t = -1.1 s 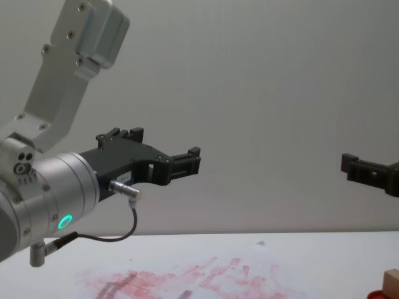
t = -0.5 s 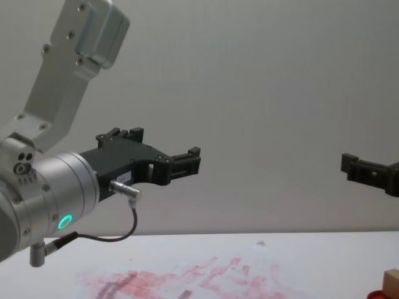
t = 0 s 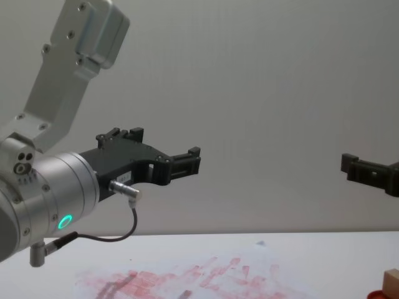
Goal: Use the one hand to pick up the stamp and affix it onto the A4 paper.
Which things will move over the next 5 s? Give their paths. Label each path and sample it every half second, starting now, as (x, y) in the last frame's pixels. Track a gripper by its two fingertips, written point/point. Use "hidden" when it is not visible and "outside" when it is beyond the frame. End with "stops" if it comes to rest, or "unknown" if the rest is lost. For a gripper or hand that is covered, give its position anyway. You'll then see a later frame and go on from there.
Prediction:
wooden stamp: (393, 287) (393, 287) (393, 287) (393, 287) (393, 287) (391, 287) (382, 278) (357, 254) (333, 230) (279, 232) (252, 277)
right gripper: (346, 163)/(398, 149) (355, 175)/(398, 162) (362, 212)/(398, 199) (367, 249)/(398, 235) (371, 282)/(398, 268) (373, 286)/(398, 276) (366, 280)/(390, 273) (344, 254)/(367, 247) (322, 228)/(343, 222) (269, 230)/(289, 223) (242, 277)/(261, 269)

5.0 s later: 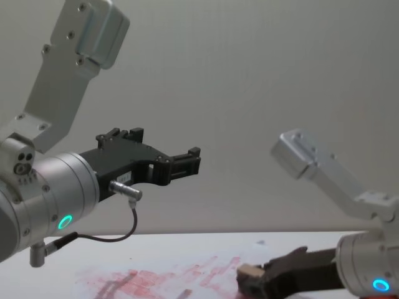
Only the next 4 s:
wooden stamp: (250, 280) (246, 281) (252, 255) (273, 188) (337, 199) (374, 245) (390, 277) (388, 289) (390, 290)
right gripper: (241, 280)/(259, 272) (237, 282)/(256, 273) (243, 256)/(262, 248) (263, 188)/(283, 181) (326, 199)/(348, 192) (364, 245)/(384, 238) (381, 278)/(398, 272) (375, 292)/(398, 283) (365, 298)/(398, 285)

